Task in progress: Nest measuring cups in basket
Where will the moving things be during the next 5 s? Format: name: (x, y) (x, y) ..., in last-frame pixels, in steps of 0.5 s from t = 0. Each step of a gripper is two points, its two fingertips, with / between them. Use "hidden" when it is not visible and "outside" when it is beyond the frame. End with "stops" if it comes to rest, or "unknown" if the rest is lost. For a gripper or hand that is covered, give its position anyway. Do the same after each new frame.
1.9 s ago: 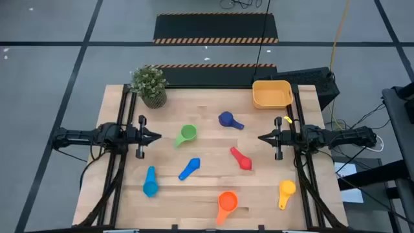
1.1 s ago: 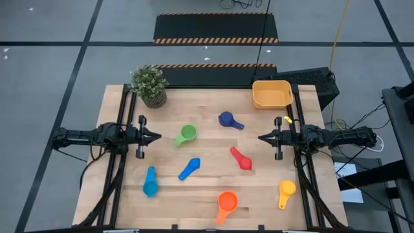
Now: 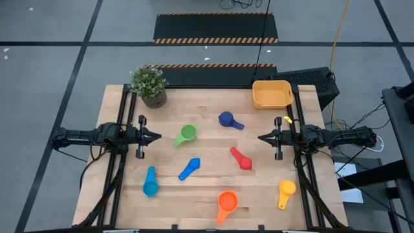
robot's left gripper: (162, 136)/(162, 138) (162, 137)/(162, 138) (162, 136)/(162, 138) (162, 136)/(162, 138) (162, 136)/(162, 138) (160, 131)/(160, 132) (164, 111)/(164, 112) (182, 101)/(183, 102) (176, 112)/(177, 113) (168, 120)/(169, 120) (168, 122)/(168, 123)
robot's right gripper: (257, 139)/(257, 139) (257, 139)/(257, 139) (257, 139)/(257, 139) (257, 139)/(257, 139) (257, 139)/(257, 139) (257, 139)/(257, 139) (257, 139)/(257, 139) (258, 138)/(258, 138) (270, 122)/(270, 122) (277, 119)/(277, 119) (247, 117)/(247, 117)

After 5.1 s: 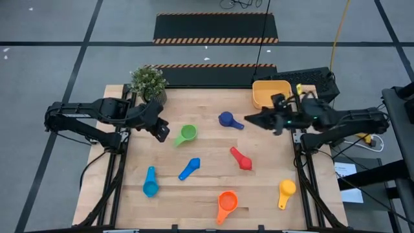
robot's left gripper: (168, 123)/(168, 123) (168, 126)/(169, 127) (168, 127)/(169, 127) (170, 132)/(171, 132) (173, 139)/(175, 139) (168, 137)/(174, 142) (173, 138)/(179, 144) (172, 139)/(177, 145) (176, 141)/(181, 146) (179, 144)/(182, 149) (187, 145)/(187, 146)
robot's right gripper: (244, 118)/(244, 118) (228, 138)/(228, 138) (232, 139)/(232, 139) (241, 143)/(241, 143) (242, 123)/(242, 123) (238, 127)/(238, 127) (227, 143)/(227, 143) (227, 147)/(227, 147) (227, 151)/(227, 151) stops

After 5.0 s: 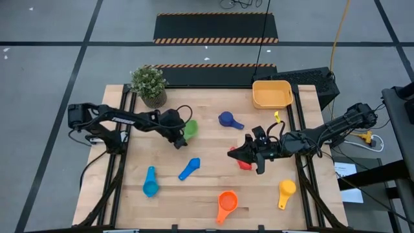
green measuring cup: (189, 131) (196, 134) (208, 137) (235, 158) (239, 163) (243, 166) (245, 166) (247, 172) stops
robot's left gripper: (187, 145)/(187, 146) (197, 152)/(197, 152) (214, 157)/(214, 157) (241, 181)/(241, 181) (243, 186)/(243, 186) (243, 189)/(243, 189) (243, 189)/(243, 189) (241, 192)/(241, 192) stops
robot's right gripper: (228, 151)/(228, 151) (230, 140)/(230, 140) (242, 137)/(241, 136) (241, 140)/(240, 139) (243, 141)/(242, 140) (243, 142)/(242, 142) (249, 152)/(248, 152) (257, 162)/(255, 161) (258, 163)/(257, 162) (262, 165)/(260, 164) (262, 165)/(261, 165)

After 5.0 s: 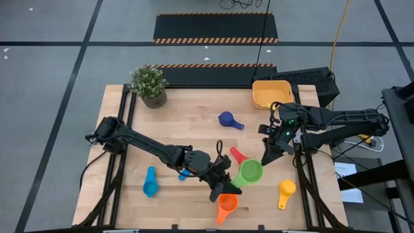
green measuring cup: (248, 173) (251, 175) (257, 177) (256, 184) (251, 191) (248, 195) (247, 195) (246, 195) (241, 196) (230, 207) (235, 214)
robot's left gripper: (241, 193)/(241, 193) (239, 191)/(240, 195) (232, 201)/(234, 207) (232, 202)/(234, 208) (232, 200)/(234, 207) (231, 201)/(232, 209) (231, 208)/(231, 211) (231, 211)/(231, 211) (227, 218)/(227, 218) (223, 231)/(223, 231) outside
robot's right gripper: (262, 165)/(261, 165) (262, 165)/(262, 165) (273, 168)/(273, 168) (271, 175)/(271, 175) (262, 184)/(262, 184) (261, 185)/(261, 185) (261, 184)/(261, 184) (260, 184)/(260, 184) (258, 180)/(255, 177) (259, 173)/(253, 167) (266, 174)/(259, 169)

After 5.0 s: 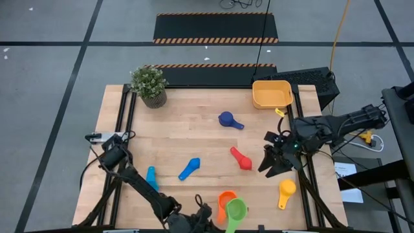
green measuring cup: (235, 214) (235, 208) (232, 207) (229, 205) (228, 205) (227, 205) (227, 205) (227, 204) (227, 204) (228, 203) (232, 200)
robot's left gripper: outside (229, 230)/(229, 230) (222, 224)/(222, 224) (221, 220)/(222, 222) (215, 222)/(220, 226) (218, 214)/(223, 219) (220, 212)/(223, 217) (221, 213)/(223, 216) (222, 210)/(224, 216) (222, 210)/(224, 216) (227, 212)/(229, 217)

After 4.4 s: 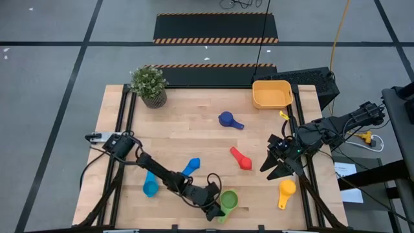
green measuring cup: (228, 204) (231, 201) (234, 197) (237, 192) (225, 165) (216, 138) (203, 140) (202, 140) (204, 138) (206, 136) (209, 135)
orange measuring cup: (227, 204) (229, 200) (232, 196) (234, 190) (223, 162) (214, 136) (202, 139) (202, 140) (204, 138) (207, 137) (209, 136)
robot's left gripper: (222, 210)/(224, 216) (227, 211)/(229, 217) (230, 209)/(230, 209) (231, 201)/(231, 202) (215, 172)/(215, 172) (206, 140)/(206, 140) (193, 144)/(193, 144) (196, 147)/(196, 148) (199, 145)/(200, 145) (196, 140)/(199, 143) (192, 140)/(195, 142)
robot's right gripper: (267, 176)/(261, 169) (269, 177)/(262, 170) (271, 177)/(263, 169) (276, 176)/(267, 169) (265, 165)/(259, 157) (252, 130)/(254, 127) (248, 117)/(253, 118) (241, 120)/(245, 121) (246, 114)/(247, 116) (247, 113)/(248, 116) (241, 117)/(246, 121)

